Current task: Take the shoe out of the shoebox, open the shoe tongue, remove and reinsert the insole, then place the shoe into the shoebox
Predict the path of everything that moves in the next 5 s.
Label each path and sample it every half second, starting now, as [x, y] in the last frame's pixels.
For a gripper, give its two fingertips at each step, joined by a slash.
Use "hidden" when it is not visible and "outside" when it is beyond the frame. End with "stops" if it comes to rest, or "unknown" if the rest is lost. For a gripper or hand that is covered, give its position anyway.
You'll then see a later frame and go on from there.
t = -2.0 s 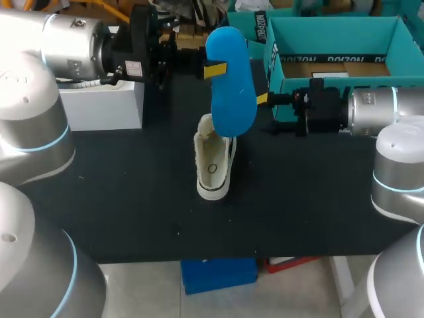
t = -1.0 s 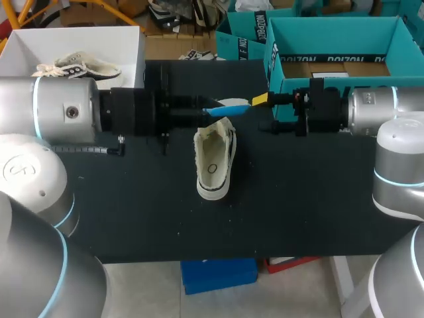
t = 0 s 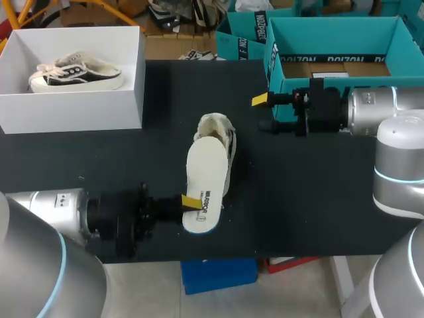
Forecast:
white and blue insole: [205, 184] [206, 171] [208, 158] [211, 149] [213, 142] stops
robot's left gripper: [201, 207]/[201, 209] [206, 210]/[206, 211] [209, 181]/[209, 183] [212, 167]/[212, 168] [214, 165]/[214, 166] [214, 165]/[214, 166] [214, 165]/[214, 166] [214, 165]/[214, 166] [211, 160]/[210, 167] [198, 138]/[185, 161] [218, 133]/[193, 150]
robot's right gripper: [252, 103]/[256, 124] [252, 103]/[256, 124] [252, 103]/[256, 124] [252, 103]/[257, 124] [250, 104]/[254, 125] [230, 113]/[234, 134] [215, 120]/[219, 140] [210, 132]/[211, 137] stops

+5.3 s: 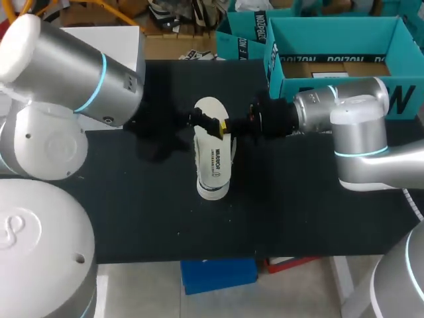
robot's left gripper: [222, 137]/[192, 148] [238, 132]/[201, 142] [248, 143]/[208, 146] [248, 145]/[208, 145] [245, 142]/[205, 144] [238, 120]/[200, 123] [229, 99]/[193, 103] [226, 88]/[191, 92] [227, 87]/[192, 92] [231, 107]/[195, 112] [232, 131]/[194, 136]

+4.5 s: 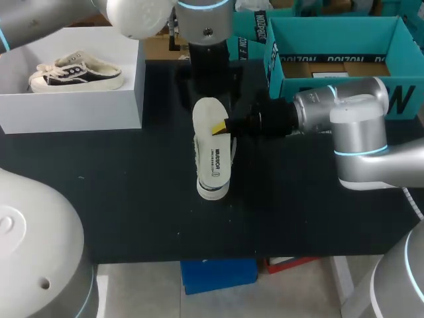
robot's left gripper: [231, 107]/[195, 112] [232, 131]/[194, 136] [237, 133]/[198, 141] [219, 133]/[184, 142] [209, 130]/[184, 145] [194, 128]/[177, 151] [183, 129]/[179, 154] [190, 132]/[193, 152] [206, 129]/[207, 140] [207, 129]/[207, 136] [209, 131]/[209, 132]

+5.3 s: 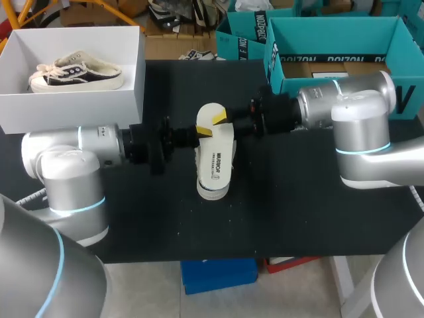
white and blue insole: [215, 146] [205, 165] [194, 185] [187, 198] [186, 202] [190, 197] [196, 186] [203, 175] [206, 172] stops
robot's left gripper: [211, 134]/[211, 136] [201, 158]/[201, 160] [191, 176]/[190, 178] [189, 186]/[188, 187] [189, 194]/[188, 195] [194, 182]/[193, 183] [203, 172]/[202, 174] [208, 164]/[206, 166] [213, 159]/[211, 160] [218, 156]/[211, 161] [218, 167]/[208, 173]
robot's right gripper: [212, 123]/[215, 133] [228, 120]/[238, 142] [251, 128]/[266, 150] [269, 136]/[290, 159] [281, 139]/[302, 162] stops

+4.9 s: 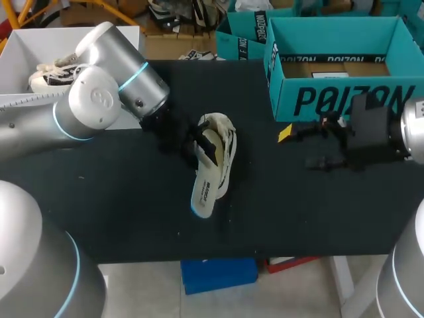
white and blue insole: [207, 174] [209, 174] [211, 174] [209, 179] [205, 189] [211, 174] [210, 175] [209, 176] [208, 176] [211, 175] [212, 177]
robot's left gripper: [218, 165]/[208, 171] [212, 171]/[210, 172] [214, 169]/[212, 170] [211, 178]/[209, 179] [207, 188]/[206, 190] [213, 174]/[212, 176] [214, 167]/[210, 170] [222, 162]/[202, 180] [214, 175]/[200, 184] [203, 182]/[202, 183] [204, 183]/[204, 183]

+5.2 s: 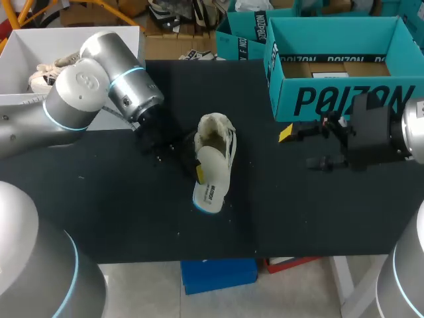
white and blue insole: [211, 179] [209, 180] [208, 178] [208, 177] [207, 175] [207, 167] [208, 163] stops
robot's left gripper: [202, 183]/[201, 184] [200, 183]/[199, 184] [197, 182]/[196, 183] [192, 186]/[191, 186] [200, 178]/[199, 178] [199, 167]/[198, 168] [201, 164]/[200, 164] [203, 161]/[203, 162] [213, 156]/[196, 164] [210, 171]/[186, 181] [203, 164]/[186, 172]

